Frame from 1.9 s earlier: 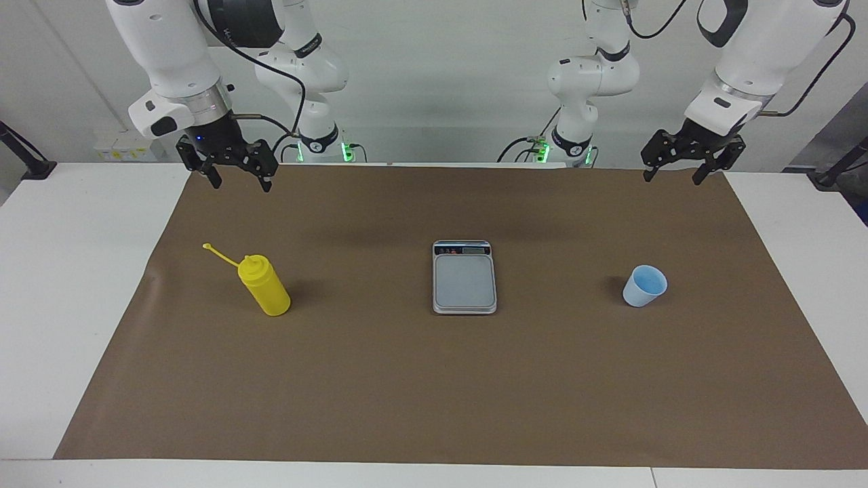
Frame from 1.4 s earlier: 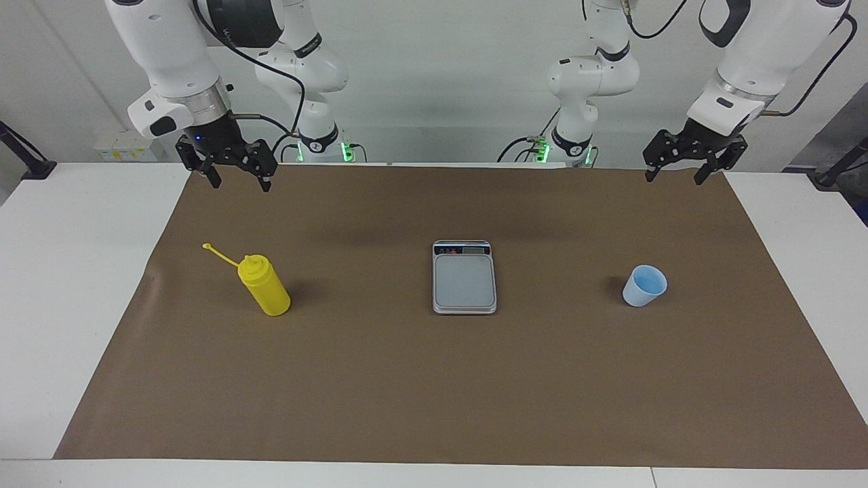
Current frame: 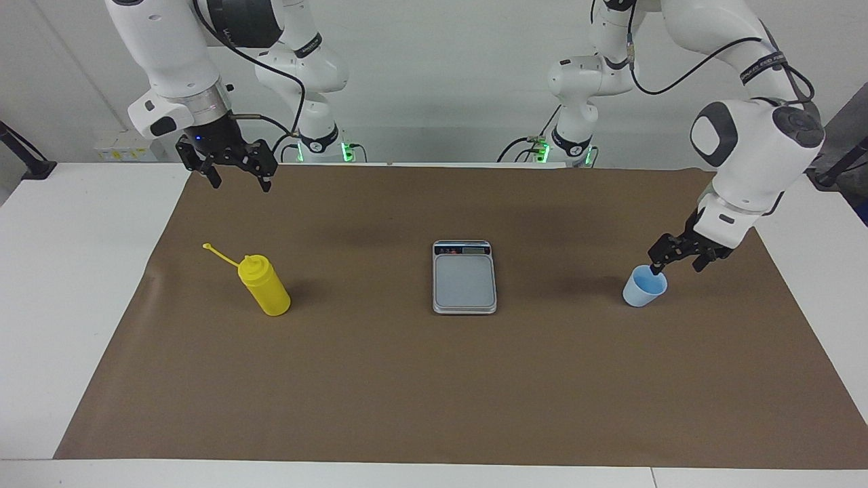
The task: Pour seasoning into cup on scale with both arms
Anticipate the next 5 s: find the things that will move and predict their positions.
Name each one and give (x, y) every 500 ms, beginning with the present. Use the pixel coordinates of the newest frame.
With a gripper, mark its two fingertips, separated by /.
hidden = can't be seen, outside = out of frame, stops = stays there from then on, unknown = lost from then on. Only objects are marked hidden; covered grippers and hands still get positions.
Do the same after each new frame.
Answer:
light blue cup: (644, 286) (644, 286) (644, 286) (644, 286) (647, 283) (654, 277) (641, 265) (570, 264) (506, 263) (472, 265) (468, 267)
robot's left gripper: (657, 270)/(696, 267) (665, 277)/(699, 270) (651, 278)/(682, 269) (641, 280)/(672, 272) (646, 281)/(662, 277) (666, 276)/(668, 276) (659, 264)/(660, 264) (579, 265)/(581, 264) (514, 265)/(515, 265) (483, 264)/(485, 264) (479, 266)/(480, 266)

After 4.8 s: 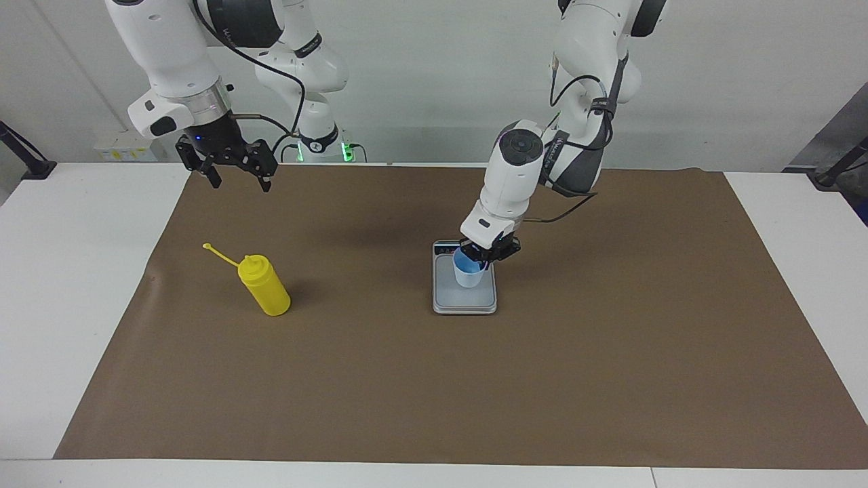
robot's left gripper: (482, 266)/(483, 266) (477, 266)/(479, 266) (468, 267)/(495, 265) (512, 266)/(551, 261) (566, 267)/(607, 263) (634, 246)/(677, 247) (678, 227)/(723, 229) (674, 198)/(722, 201) (667, 193)/(715, 195) stops
robot's right gripper: (219, 185)/(265, 188) (219, 185)/(265, 188) (219, 185)/(265, 188) (219, 185)/(265, 188) (219, 185)/(265, 188) (198, 182)/(243, 189) (202, 182)/(247, 188) (193, 194)/(242, 190) (190, 222)/(235, 207) (185, 241)/(227, 222) (196, 265)/(232, 241)

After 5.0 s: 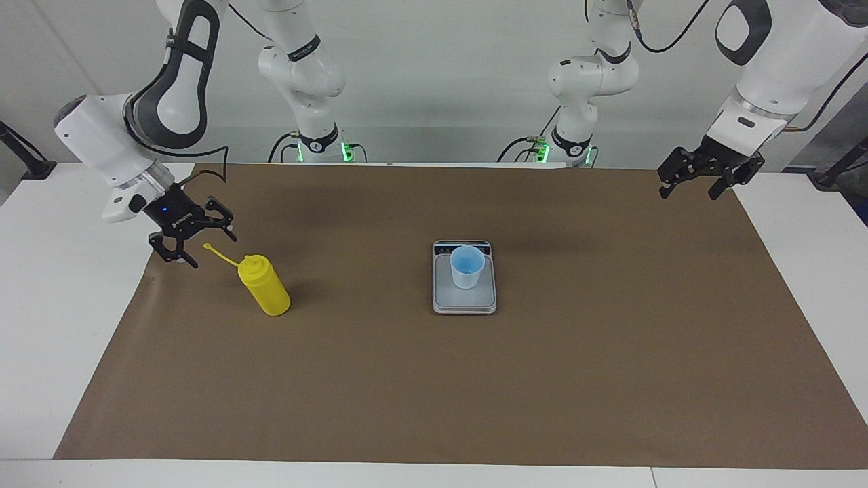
yellow squeeze bottle: (263, 285) (263, 285) (263, 285) (263, 285) (263, 285) (264, 287) (264, 288) (263, 281) (271, 266) (290, 255) (330, 257)
robot's right gripper: (197, 265)/(233, 241) (217, 279)/(251, 253) (233, 289)/(265, 263) (250, 298)/(280, 271) (257, 305)/(286, 279) (264, 304)/(284, 285) (264, 305)/(282, 289) (264, 298)/(283, 282) (257, 283)/(276, 266) (279, 274)/(296, 257) (322, 268)/(337, 252)

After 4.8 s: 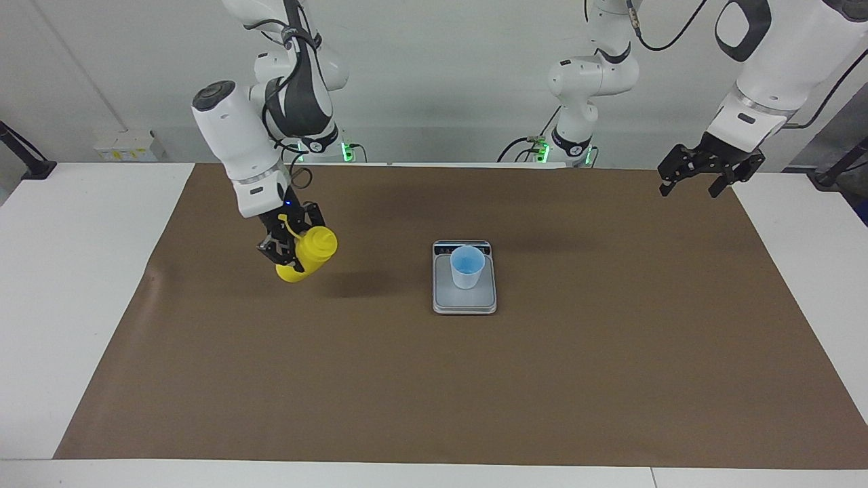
yellow squeeze bottle: (306, 253) (354, 260) (391, 269) (407, 279) (405, 283) (404, 286) (403, 284) (400, 286) (403, 287) (411, 286) (412, 286)
robot's right gripper: (301, 271)/(317, 254) (348, 276)/(360, 260) (385, 284)/(392, 269) (405, 293)/(405, 280) (413, 301)/(405, 290) (407, 298)/(397, 287) (406, 298)/(396, 286) (400, 300)/(391, 288) (404, 300)/(395, 289) (413, 300)/(403, 288) (413, 300)/(403, 288)

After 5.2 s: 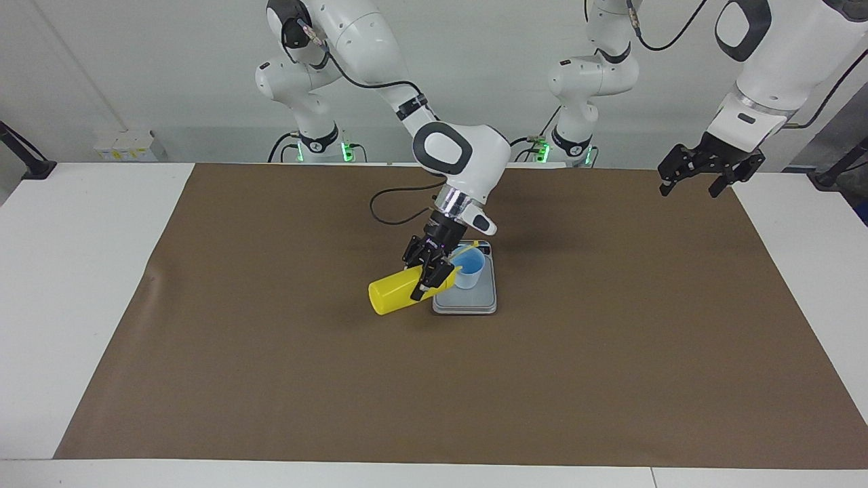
yellow squeeze bottle: (412, 286) (393, 286) (374, 286) (338, 293) (332, 289) (328, 286) (306, 280) (273, 271) (259, 271) stops
robot's right gripper: (414, 299)/(404, 288) (412, 297)/(411, 286) (368, 302)/(379, 290) (327, 308)/(346, 299) (321, 305)/(342, 295) (320, 304)/(340, 291) (305, 298)/(323, 281) (272, 287)/(288, 270) (260, 288)/(276, 272) (247, 290)/(274, 261) (230, 282)/(256, 253)

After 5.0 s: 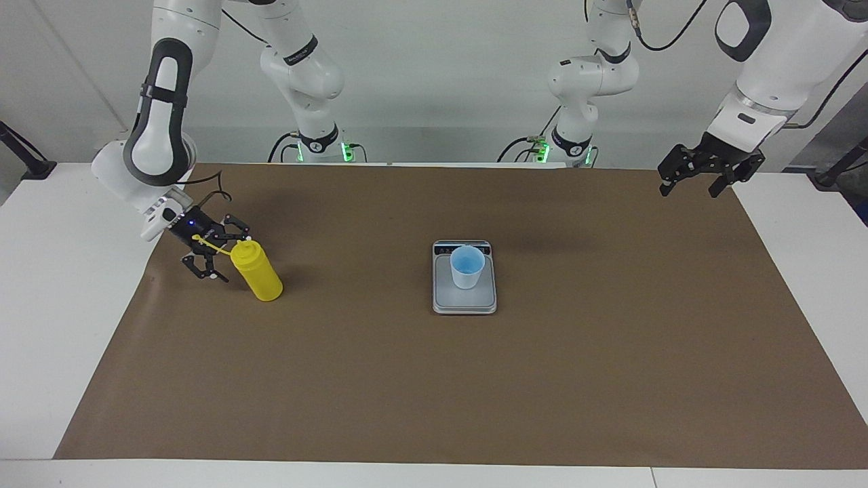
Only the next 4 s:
robot's right gripper: (229, 281)/(255, 252) (184, 267)/(213, 239) (173, 244)/(211, 219) (198, 223)/(243, 206) (223, 200)/(273, 194) (212, 174)/(265, 174) (203, 173)/(253, 174) (211, 173)/(261, 174) (211, 174)/(261, 173)

